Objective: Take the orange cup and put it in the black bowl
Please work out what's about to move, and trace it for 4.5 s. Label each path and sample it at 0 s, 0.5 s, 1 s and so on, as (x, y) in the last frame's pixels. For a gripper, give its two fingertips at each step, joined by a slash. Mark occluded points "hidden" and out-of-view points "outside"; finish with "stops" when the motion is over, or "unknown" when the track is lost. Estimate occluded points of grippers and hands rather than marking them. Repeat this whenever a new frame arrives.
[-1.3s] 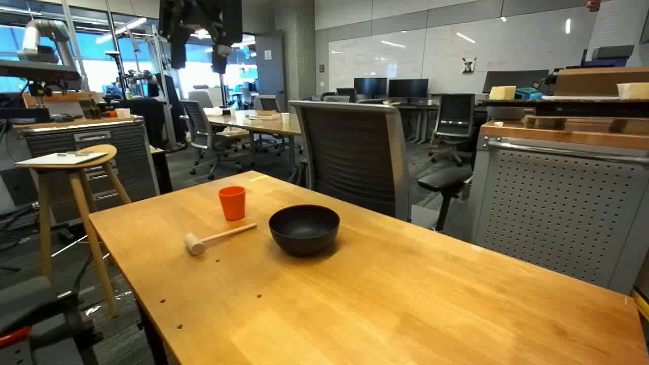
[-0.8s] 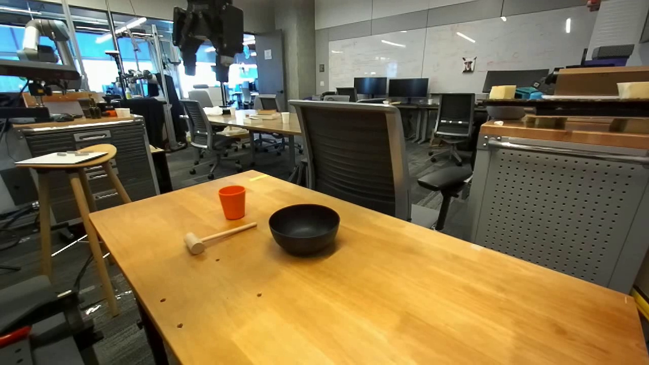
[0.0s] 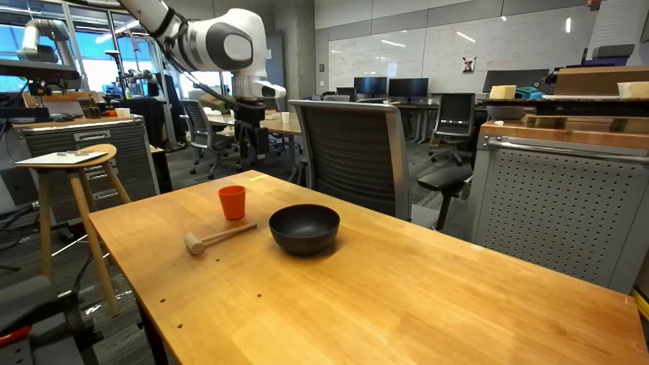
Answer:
orange cup: (232, 203) (235, 202) (243, 198) (248, 194) (278, 174) (320, 167) (305, 218) (303, 225) stops
gripper: (260, 167)/(246, 160) (253, 205)/(240, 198) (259, 208)/(252, 204) (251, 202)/(250, 201) (284, 178)/(284, 177) (324, 165)/(324, 164) (304, 217)/(304, 216) (305, 226)/(306, 224) (313, 192)/(319, 181) (280, 129)/(278, 120)

